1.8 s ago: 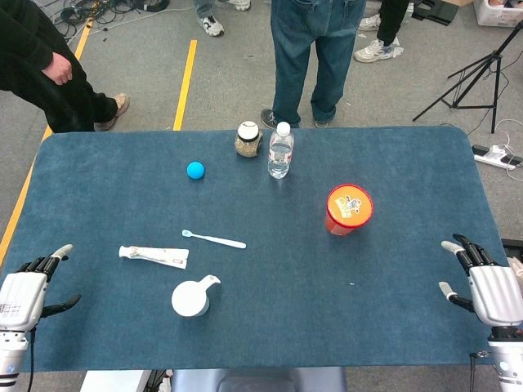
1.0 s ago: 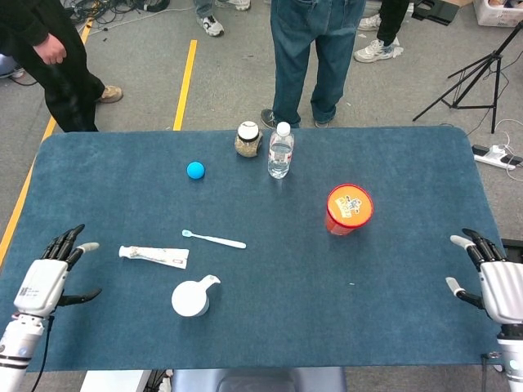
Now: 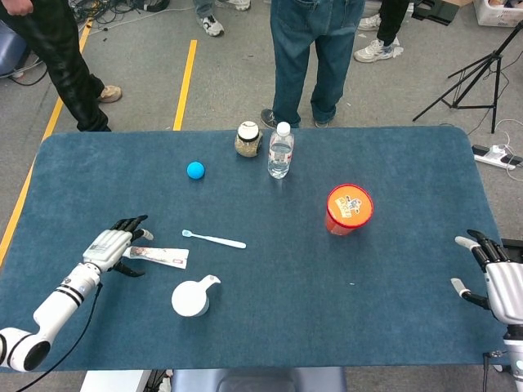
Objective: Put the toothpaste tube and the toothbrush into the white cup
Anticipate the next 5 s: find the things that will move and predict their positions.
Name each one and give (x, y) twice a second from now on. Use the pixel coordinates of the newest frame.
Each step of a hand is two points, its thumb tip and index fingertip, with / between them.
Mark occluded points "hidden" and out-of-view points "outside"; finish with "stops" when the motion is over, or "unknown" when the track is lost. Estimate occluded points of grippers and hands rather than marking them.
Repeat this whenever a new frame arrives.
white toothpaste tube: (155, 256) (155, 256) (155, 256) (153, 254) (145, 250) (127, 252) (131, 261) (152, 285) (176, 297) (183, 294) (182, 290)
left robot hand: (144, 273)/(152, 238) (142, 267)/(148, 241) (141, 261)/(144, 244) (139, 257)/(137, 246) (134, 254)/(130, 243) (129, 255)/(125, 241) (132, 266)/(127, 250) (153, 292)/(150, 275) (178, 304)/(177, 286) (186, 300)/(184, 283) (186, 296)/(183, 280)

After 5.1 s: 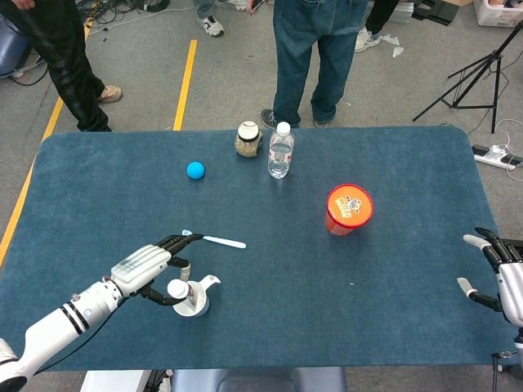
white toothpaste tube: (182, 291) (187, 295) (187, 296) (190, 300) (194, 301) stops
left robot hand: (186, 297)/(183, 281) (191, 300)/(188, 284) (190, 301)/(187, 285) (190, 306)/(191, 290) (186, 306)/(199, 285) (180, 305)/(198, 272) (163, 279)/(178, 246) (179, 254)/(189, 231) (199, 252)/(209, 225) (213, 251)/(219, 225) (219, 250)/(220, 230)
right robot hand: (458, 278)/(464, 237) (460, 278)/(465, 237) (460, 278)/(465, 237) (460, 278)/(465, 237) (461, 278)/(466, 237) (461, 278)/(466, 237) (460, 278)/(465, 237) (461, 278)/(467, 237) (465, 278)/(471, 236) (467, 277)/(474, 235) (469, 276)/(476, 235)

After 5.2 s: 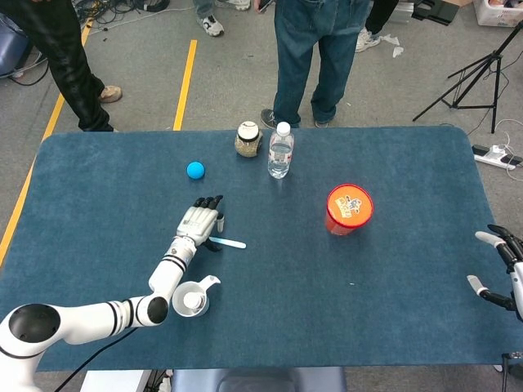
light blue toothbrush: (214, 239) (214, 239) (214, 239) (214, 239) (214, 240) (210, 239) (203, 236) (203, 241) (210, 251) (215, 260) (214, 263)
left robot hand: (221, 249)/(220, 231) (222, 249)/(221, 234) (222, 248)/(221, 236) (221, 246)/(220, 237) (220, 245)/(218, 238) (216, 243)/(213, 236) (209, 240)/(206, 233) (212, 243)/(208, 234) (216, 251)/(213, 243) (219, 260)/(217, 252) (218, 263)/(216, 256)

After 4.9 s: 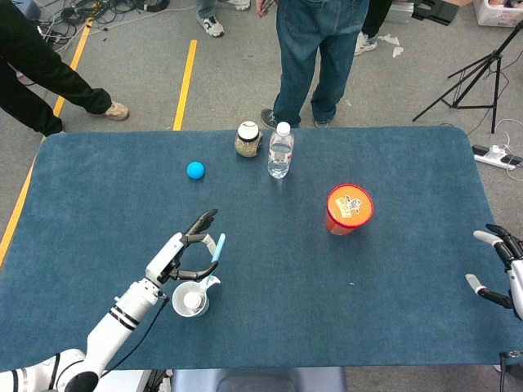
light blue toothbrush: (213, 262) (217, 268) (216, 269) (214, 269) (209, 265) (206, 266) (202, 271) (199, 276) (198, 284) stops
left robot hand: (217, 262)/(215, 255) (220, 268)/(218, 260) (219, 269)/(218, 261) (217, 269)/(214, 261) (212, 265)/(209, 257) (208, 265)/(206, 258) (204, 270)/(202, 263) (199, 277)/(199, 269) (198, 284)/(201, 273) (194, 286)/(202, 268) (181, 280)/(190, 259)

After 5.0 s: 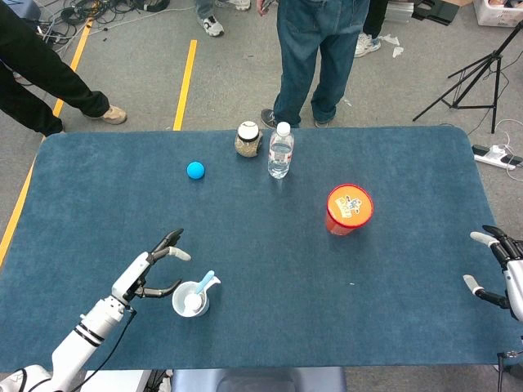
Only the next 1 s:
left robot hand: (181, 280)/(190, 259) (145, 279)/(152, 253) (100, 286)/(102, 260)

